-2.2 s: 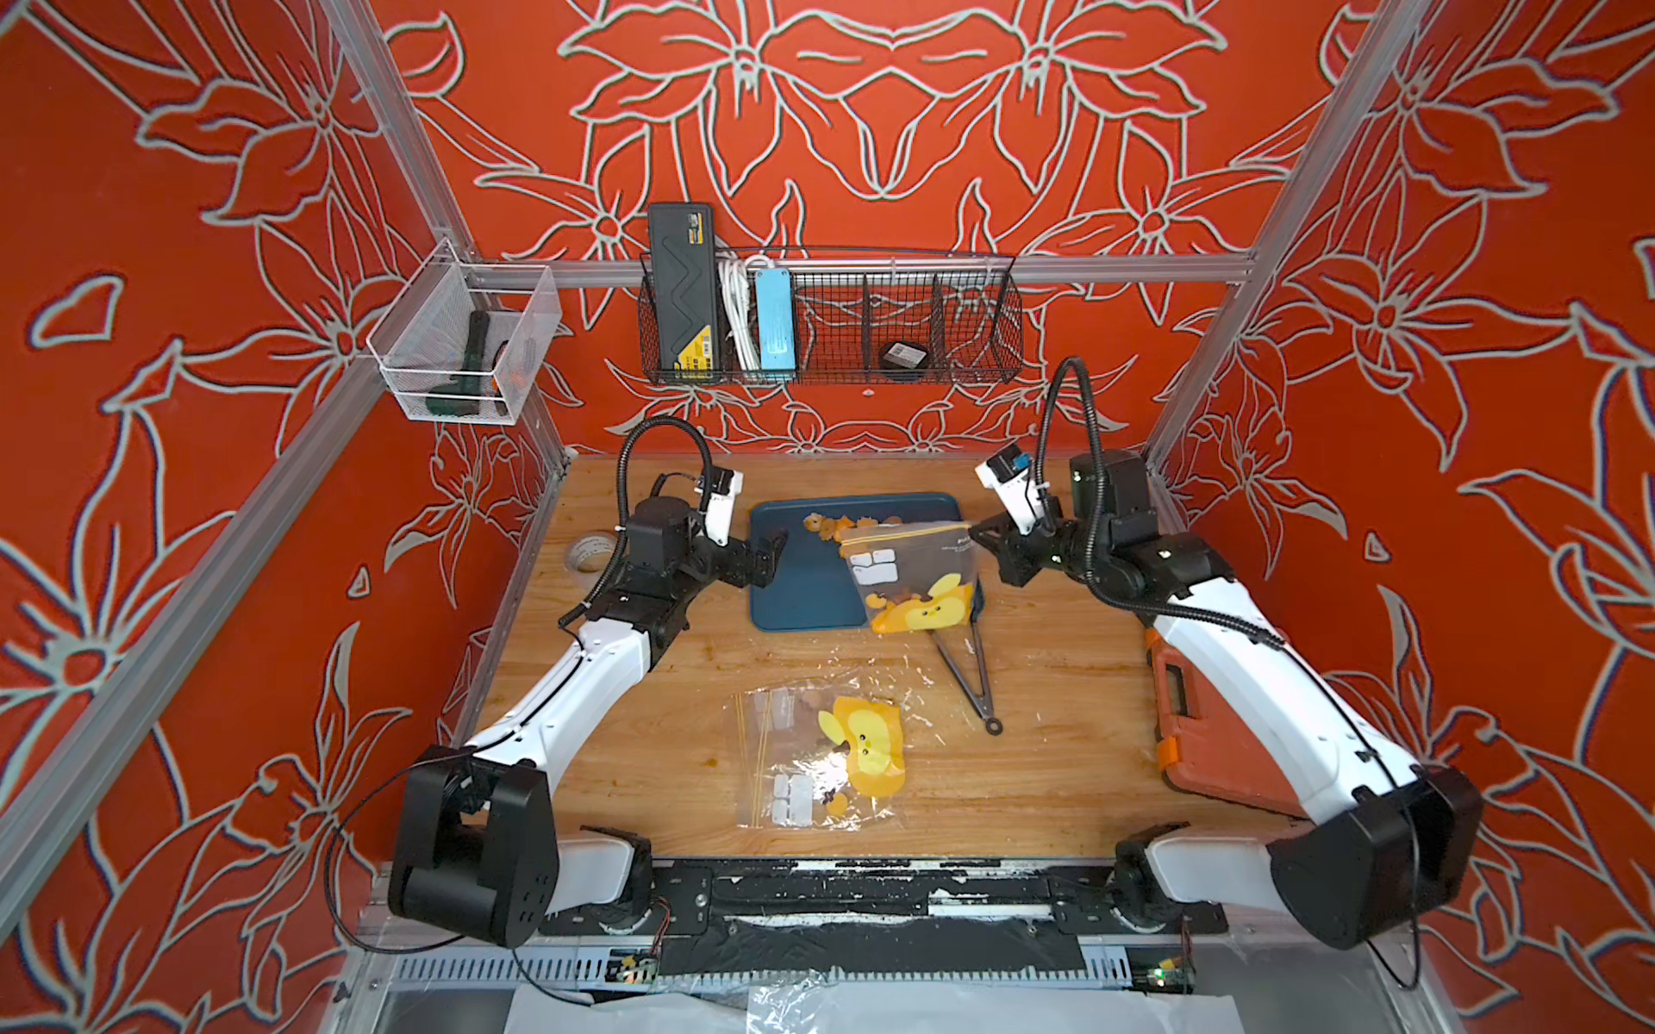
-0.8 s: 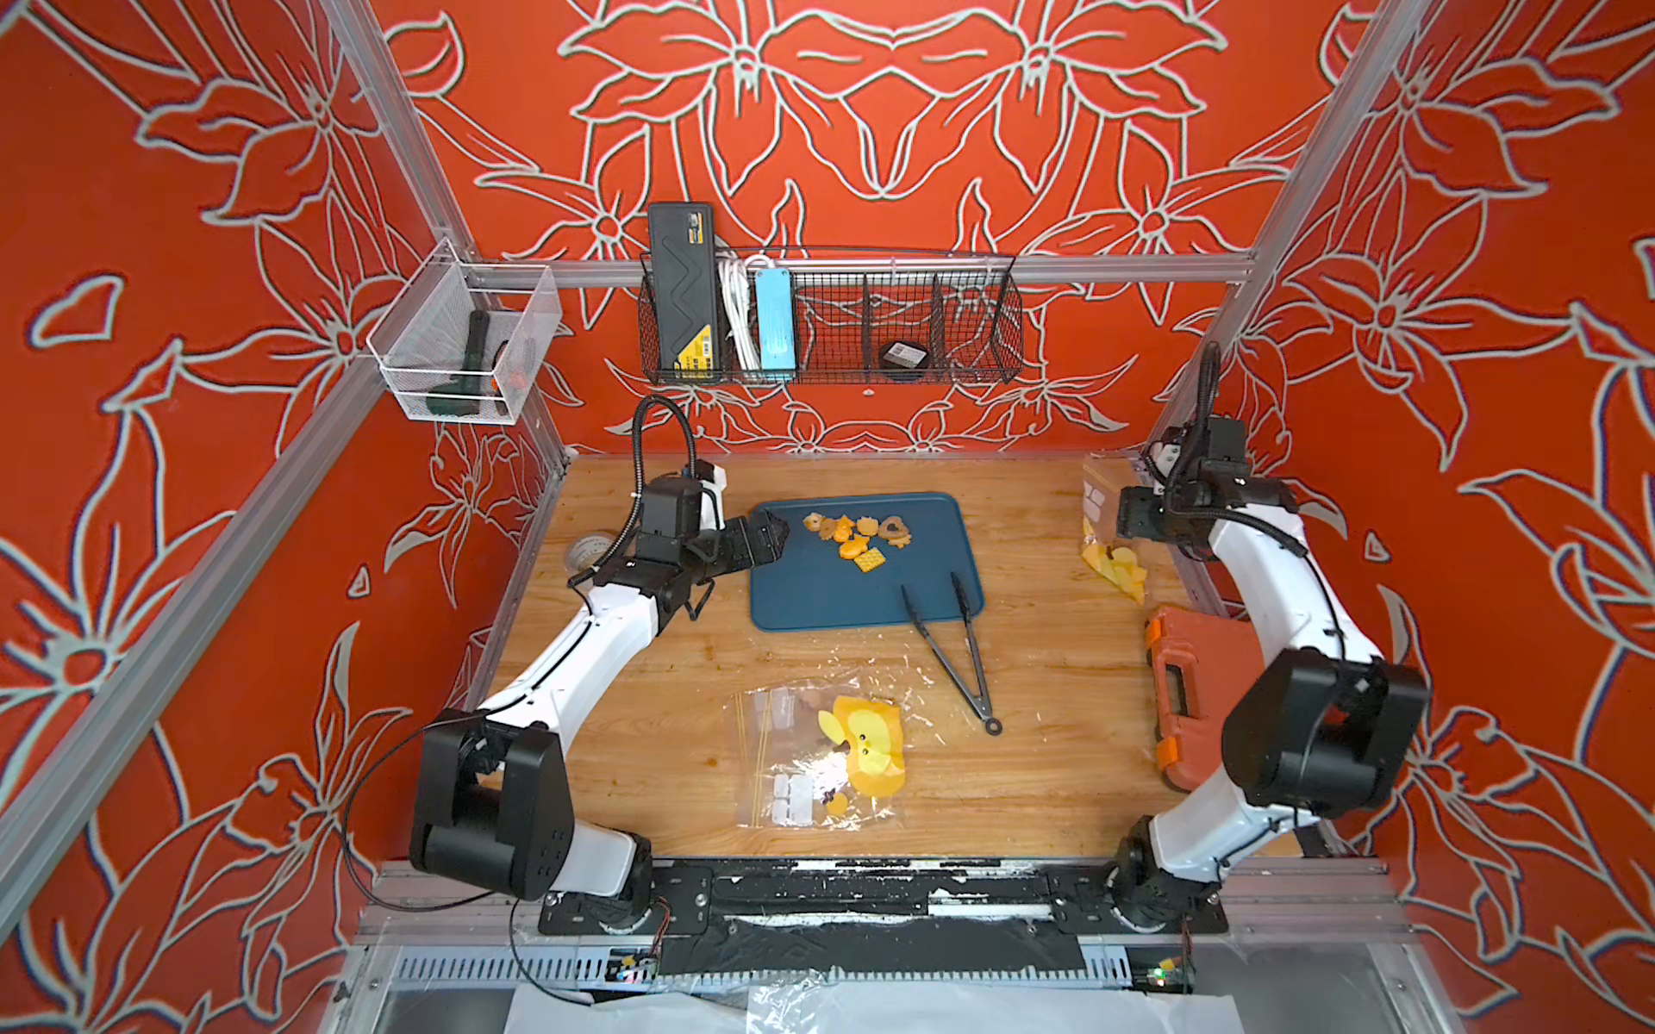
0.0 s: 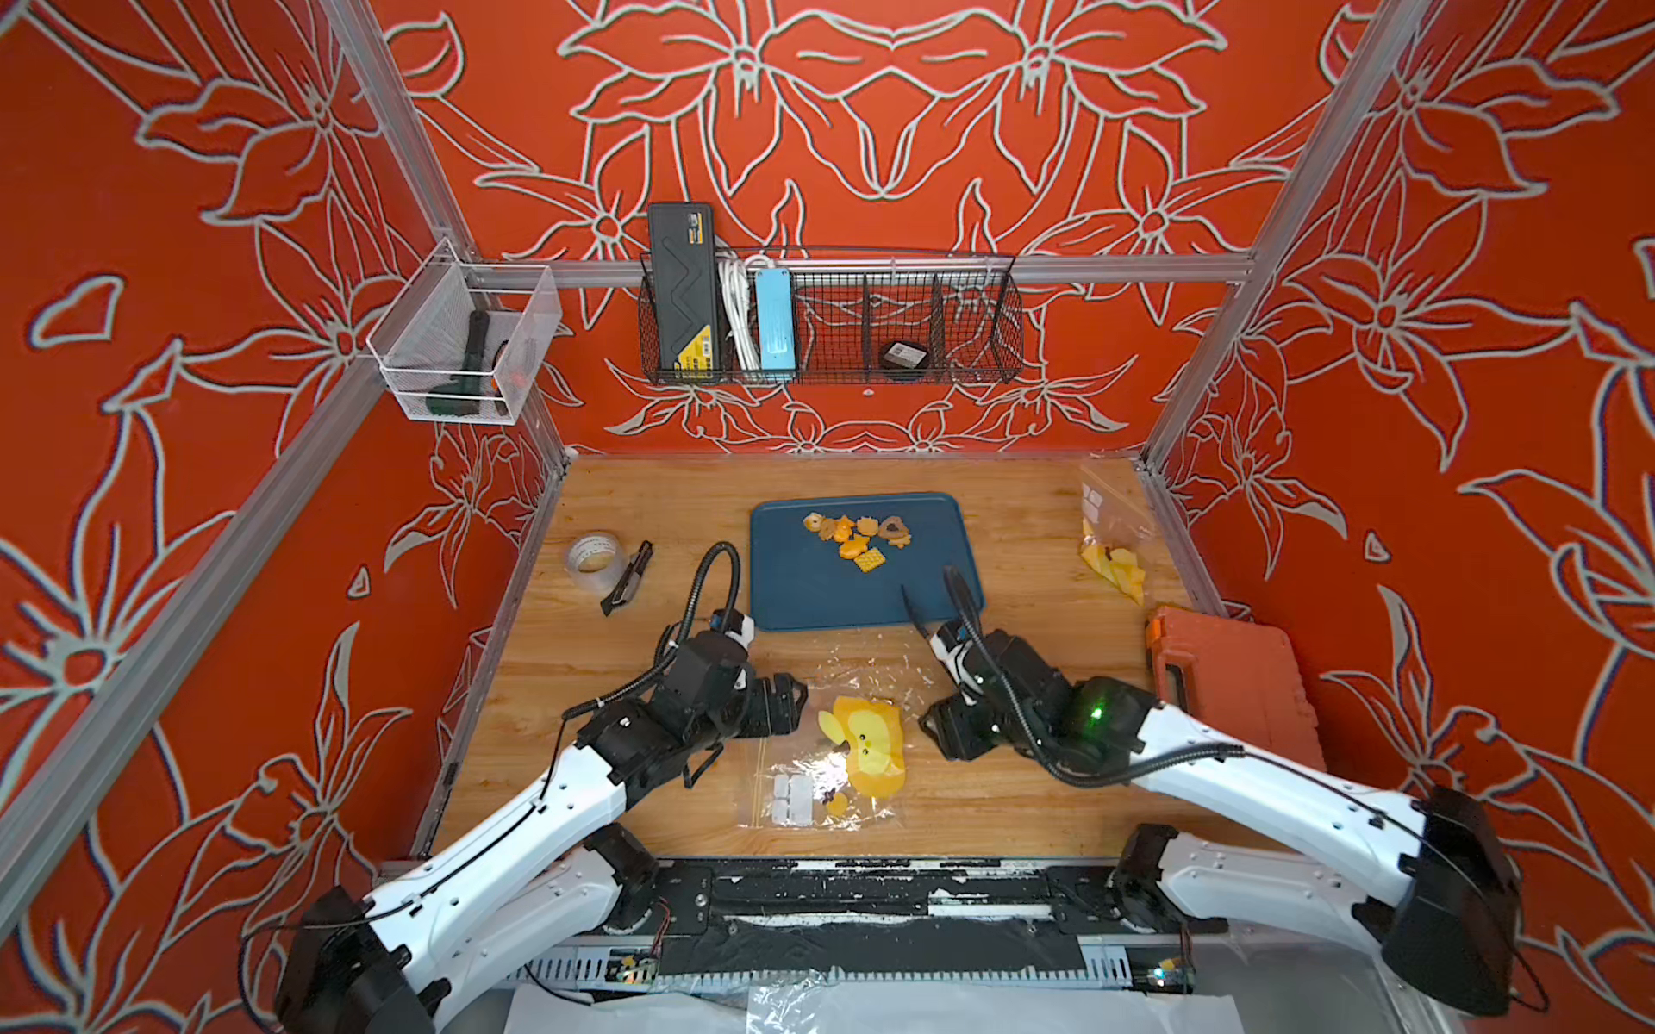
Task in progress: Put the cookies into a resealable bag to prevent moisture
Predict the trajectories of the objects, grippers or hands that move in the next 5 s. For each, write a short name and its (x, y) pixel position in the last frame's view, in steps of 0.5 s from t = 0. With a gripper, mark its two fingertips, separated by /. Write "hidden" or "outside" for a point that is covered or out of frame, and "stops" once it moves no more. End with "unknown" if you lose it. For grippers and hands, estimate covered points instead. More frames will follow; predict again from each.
clear duck-print resealable bag: (827, 755) (829, 753) (841, 751) (856, 747) (863, 744) (867, 743) (873, 736) stops
left gripper: (807, 688)/(802, 719) (786, 704)/(779, 733) (775, 716)/(767, 742) (776, 723)/(770, 748) (785, 731)/(778, 755) (803, 732)/(791, 756) (817, 724)/(800, 751) stops
right gripper: (928, 739)/(923, 711) (897, 752)/(896, 733) (908, 757)/(908, 745) (932, 753)/(932, 742) (939, 750)/(939, 739) (940, 751)/(940, 741) (941, 752)/(941, 742) (939, 746)/(939, 736) (945, 728)/(945, 718) (948, 724)/(948, 713) (949, 716)/(951, 705)

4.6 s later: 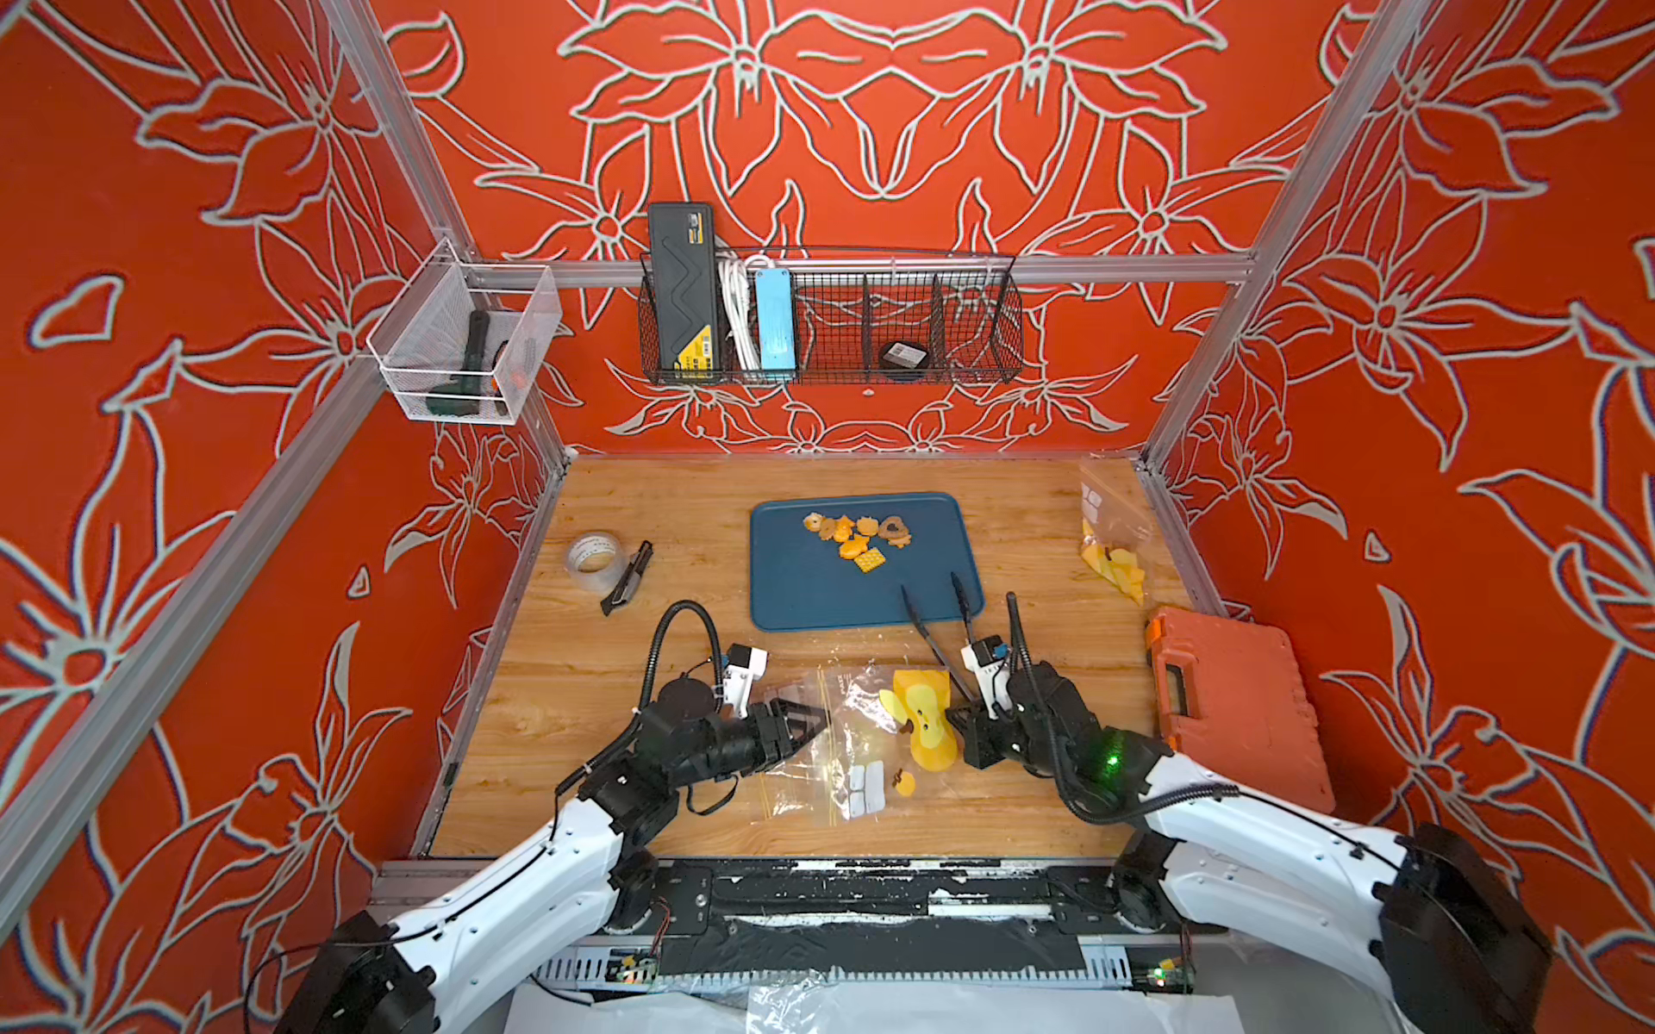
clear duck-print resealable bag: (874, 732) (877, 729) (885, 738) (901, 750) (908, 753) (908, 742) (846, 603) (702, 585) (719, 608) stops
left gripper: (827, 713)/(809, 739) (830, 721)/(812, 744) (834, 743)/(816, 762) (847, 756)/(831, 774) (863, 748)/(849, 770) (864, 732)/(851, 757) (831, 595)/(824, 618) (721, 567)/(712, 576) (745, 581)/(733, 588) stops
right gripper: (949, 724)/(949, 713) (949, 713)/(952, 703) (953, 718)/(956, 707) (966, 732)/(969, 722) (970, 741)/(973, 731) (972, 738)/(974, 727) (976, 708)/(979, 681) (967, 698)/(974, 665) (950, 692)/(976, 675) (942, 684)/(977, 671) (952, 670)/(980, 659)

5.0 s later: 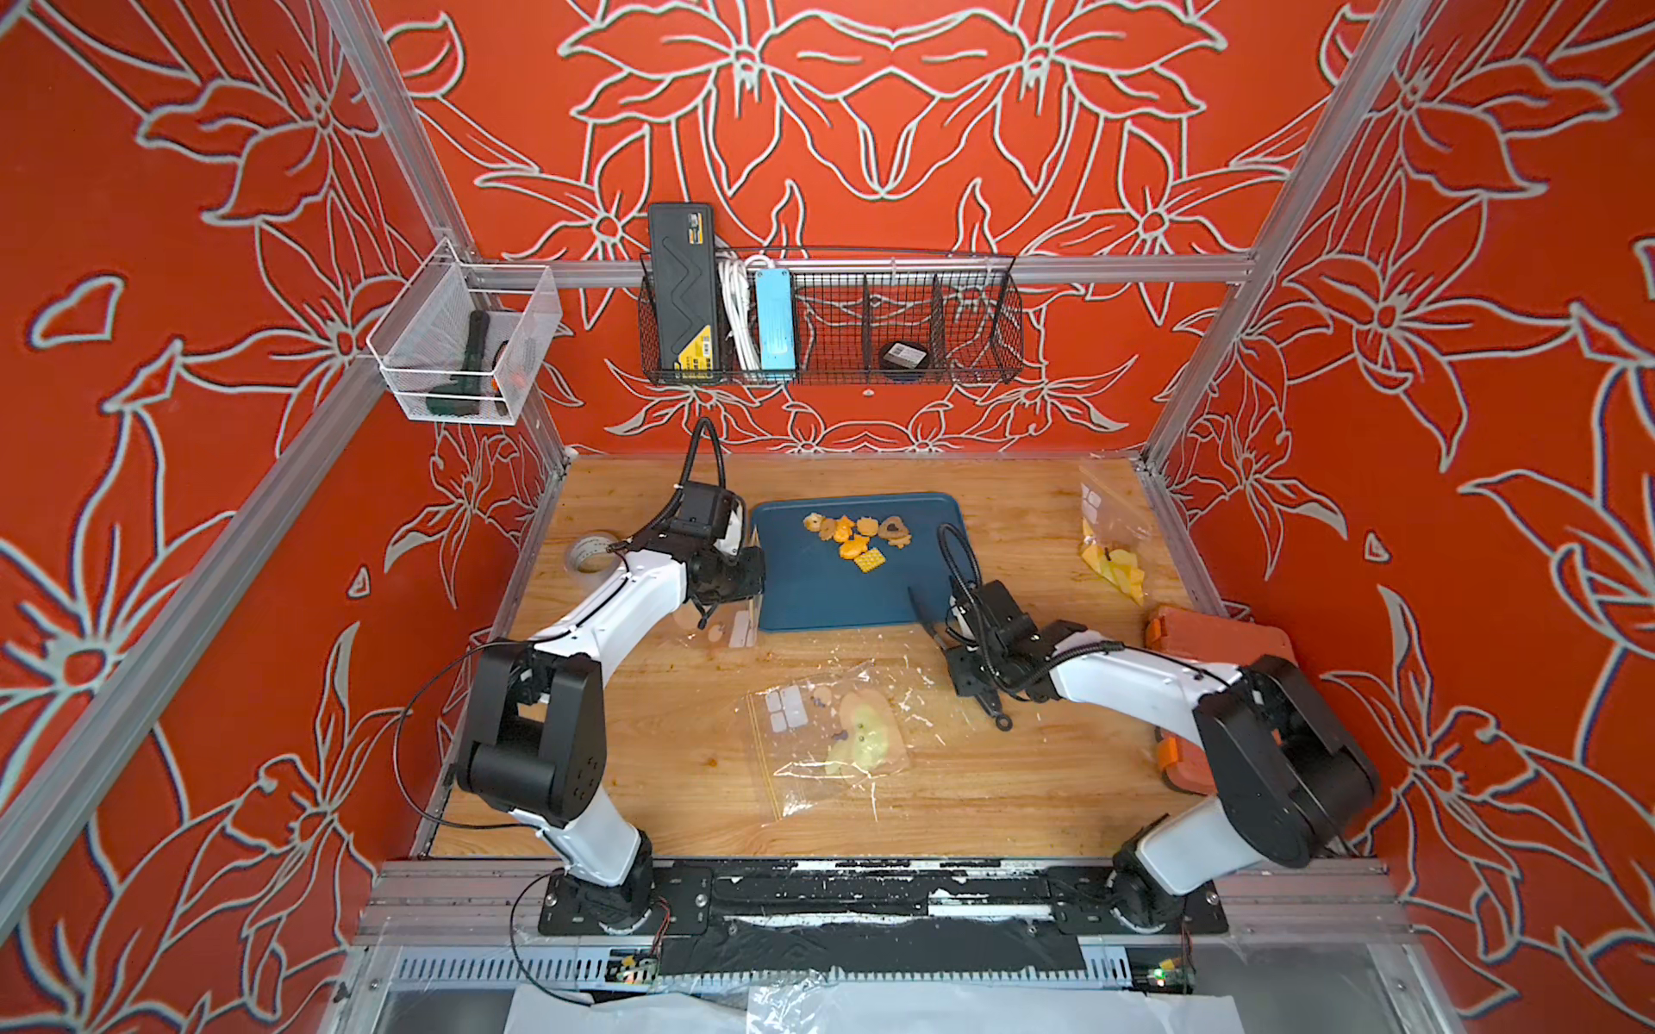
clear duck-print resealable bag: (729, 610) (732, 595) (730, 595) (729, 595) (734, 596) (742, 597) (747, 597) stops
black metal tongs: (965, 651) (965, 623) (924, 609) (913, 601) (918, 594) (899, 583) (871, 571) (852, 568) (863, 595) (840, 624) (830, 613)
square yellow cookie: (869, 558) (869, 558) (869, 558) (869, 558) (872, 560) (848, 553) (815, 542) (794, 542) (811, 565) (790, 595) (783, 589)
left gripper: (753, 584)/(740, 592) (760, 564)/(747, 574) (760, 564)/(747, 574) (760, 564)/(747, 574) (765, 565)/(752, 575) (774, 567)/(761, 578) stops
right gripper: (952, 672)/(980, 662) (957, 638)/(980, 628) (918, 620)/(939, 608) (908, 610)/(927, 597) (914, 603)/(931, 590) (899, 596)/(914, 582) (875, 588)/(890, 573) (857, 587)/(872, 571) (863, 608)/(879, 593) (842, 637)/(855, 621) (835, 628)/(848, 613)

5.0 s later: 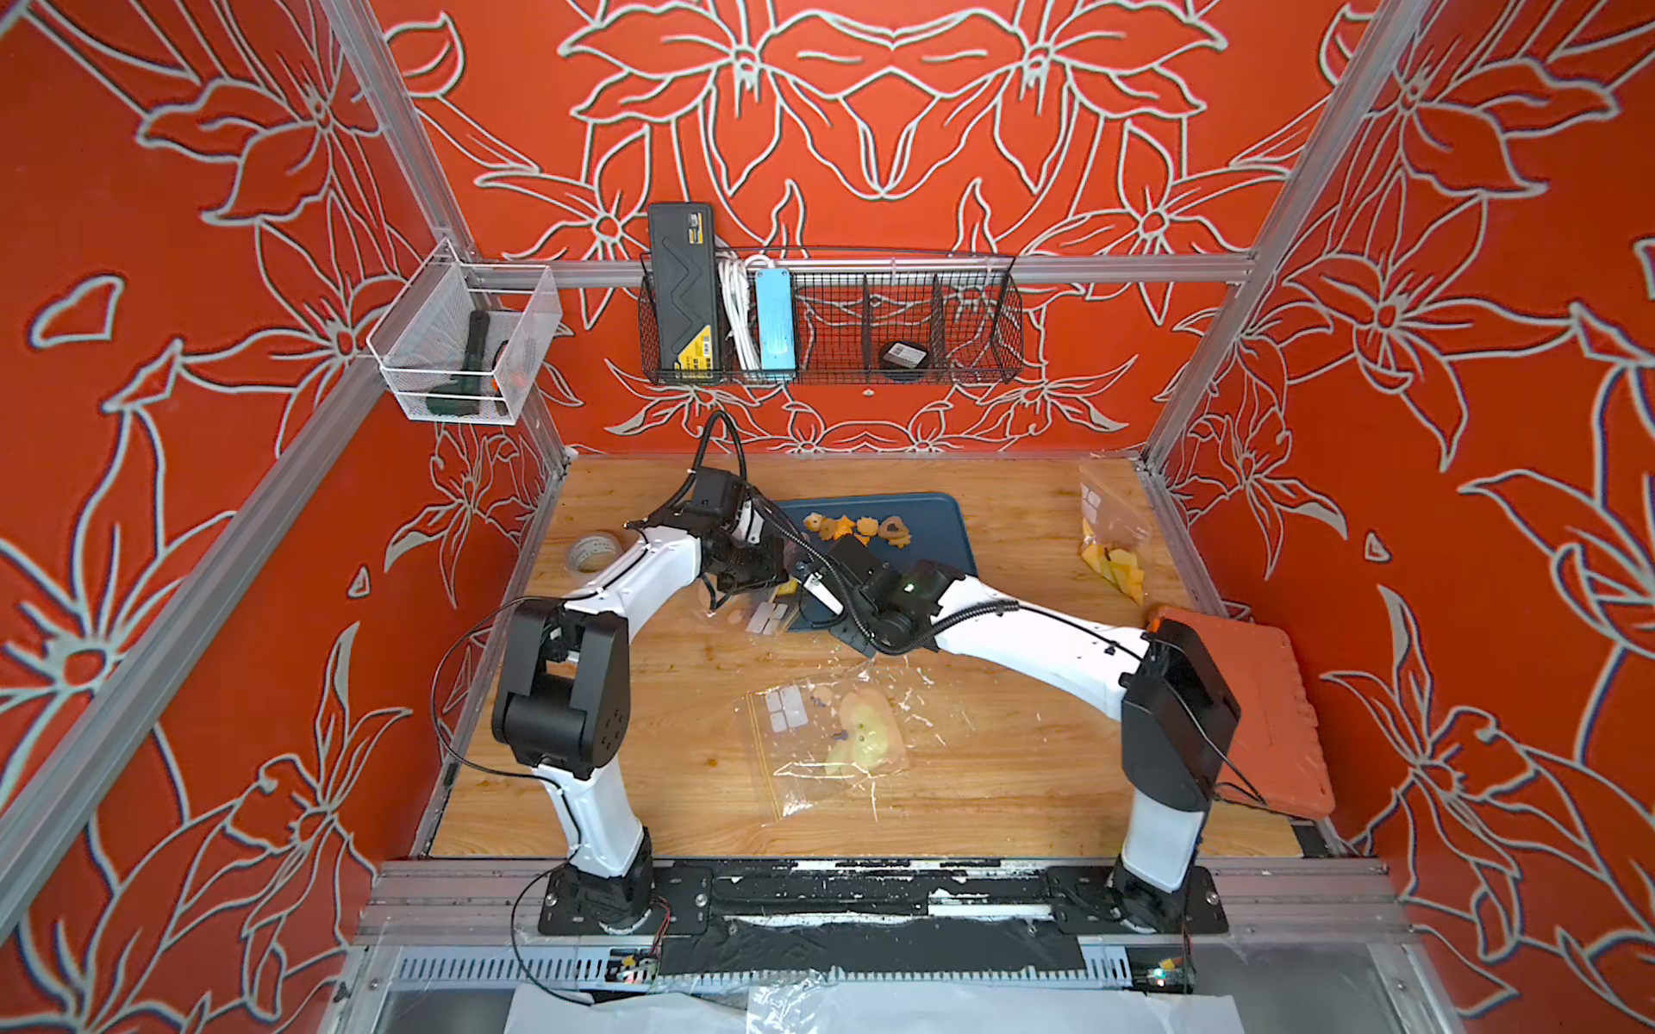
black metal tongs: (830, 613) (840, 576) (838, 572) (846, 577) (866, 580) (887, 583) (891, 581) (899, 582) (888, 583) (852, 582) (830, 589)
square yellow cookie: (783, 589) (792, 555) (786, 552) (764, 579) (750, 581) (736, 584) stops
small orange cookie: hidden hidden hidden hidden hidden (853, 545) (853, 545) (860, 547) (845, 549) (805, 550) hidden
right gripper: (835, 628)/(848, 613) (839, 587)/(852, 572) (836, 585)/(852, 567) (846, 592)/(864, 572) (865, 594)/(884, 576) (884, 597)/(905, 580) (888, 594)/(907, 580) (897, 593)/(915, 580) (887, 595)/(904, 581) (852, 595)/(868, 580) (832, 603)/(847, 587)

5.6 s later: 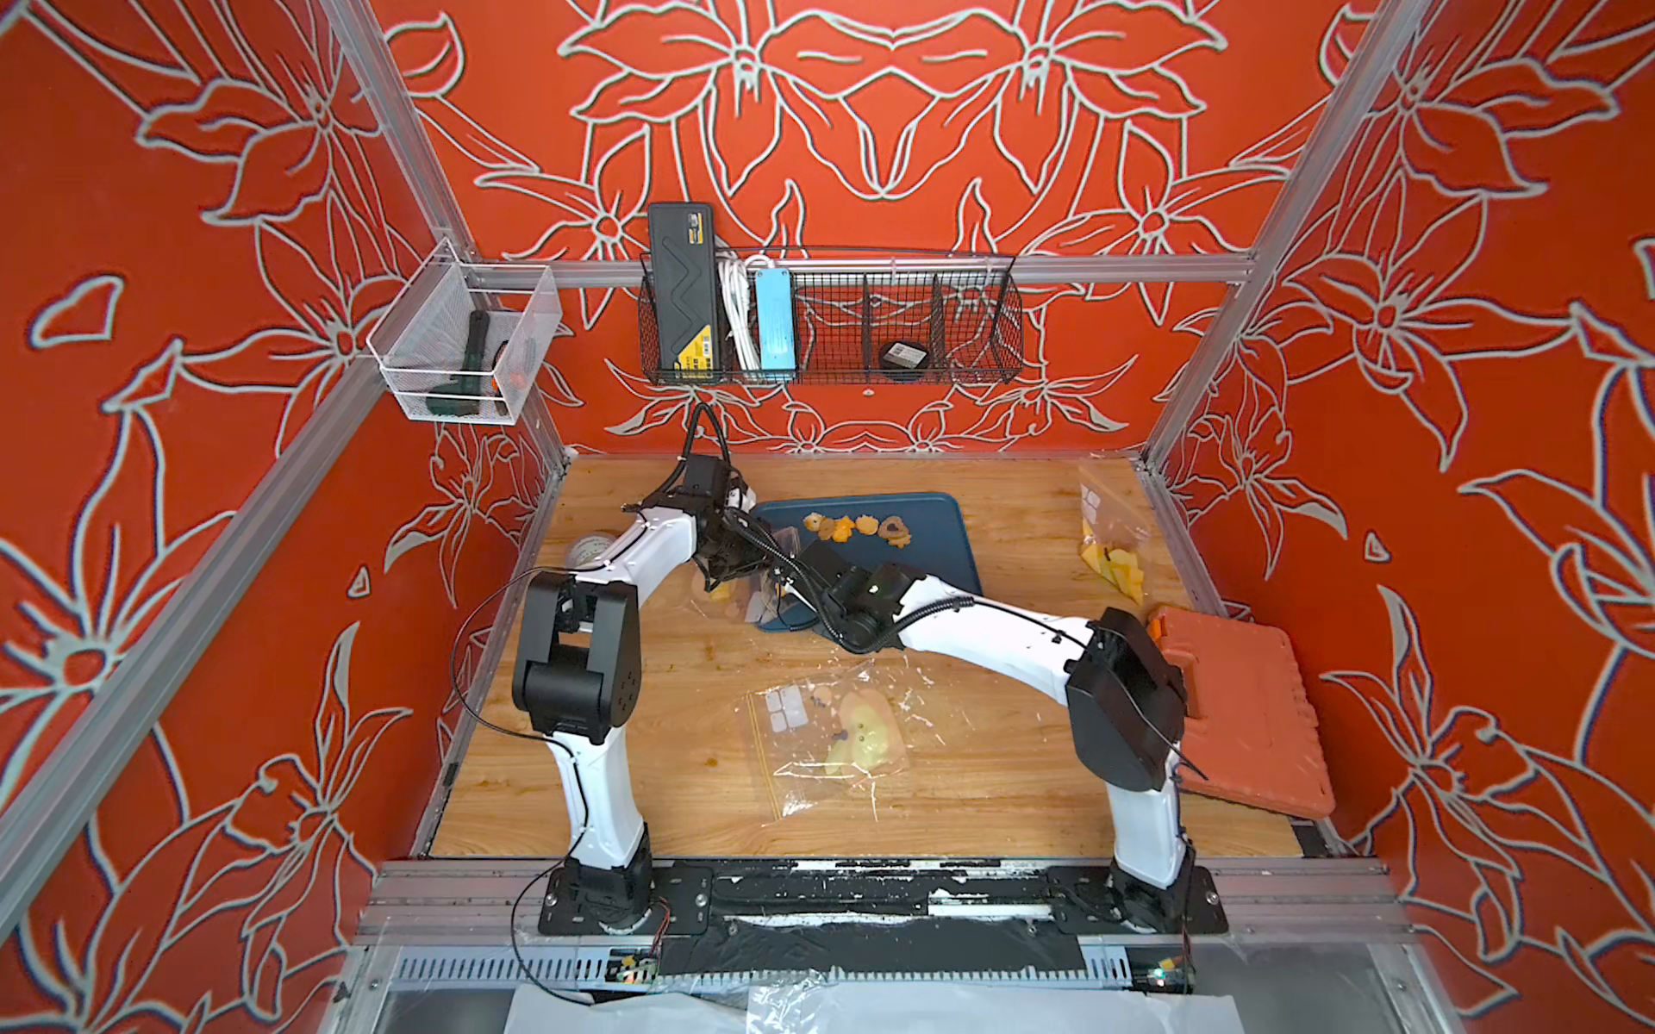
black metal tongs: (812, 605) (815, 600) (817, 595) (827, 576) (890, 605) (949, 571) (928, 558) (939, 563) (913, 568) (859, 573) (840, 586)
brown ring-shaped cookie: (892, 527) (892, 527) (892, 527) (892, 527) (892, 527) (892, 527) (892, 527) (899, 527) (866, 529) (805, 544) (792, 564)
right gripper: (820, 623)/(833, 605) (820, 615)/(833, 598) (820, 607)/(833, 592) (827, 595)/(846, 571) (887, 623)/(910, 605) (939, 584)/(965, 571) (923, 571)/(946, 561) (934, 573)/(953, 561) (916, 584)/(933, 570) (866, 591)/(881, 575) (844, 599)/(858, 583)

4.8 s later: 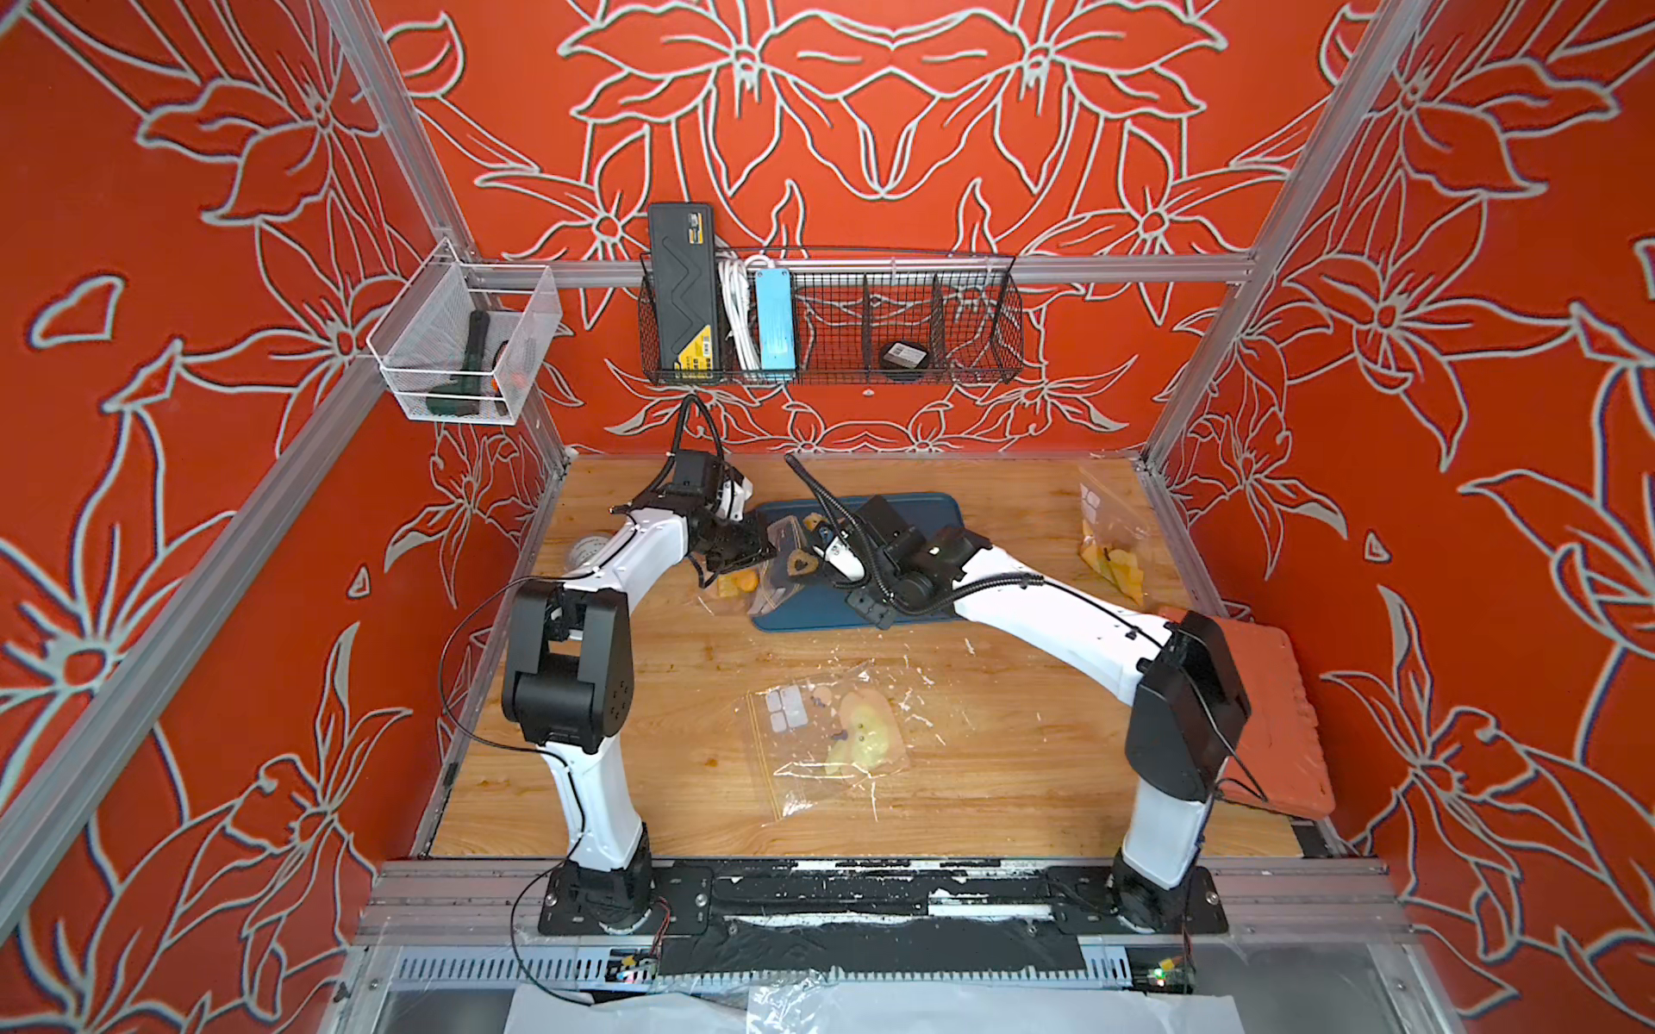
black metal tongs: (851, 584) (825, 589) (817, 592) (869, 592) (913, 577) (926, 570) (893, 574) (861, 578) (852, 589) (833, 592) (869, 602)
brown ring-shaped cookie: (802, 561) (778, 570) (768, 576) stops
round orange cookie: hidden hidden hidden hidden hidden (884, 540) (844, 544) (805, 549) (795, 562) (782, 572) (778, 576)
right gripper: (853, 597)/(869, 582) (830, 601)/(843, 586) (822, 607)/(838, 587) (874, 615)/(892, 595) (910, 594)/(931, 578) (921, 584)/(943, 571) (895, 589)/(914, 575) (869, 595)/(885, 580) (857, 603)/(872, 587) (837, 607)/(853, 587) (870, 622)/(889, 601)

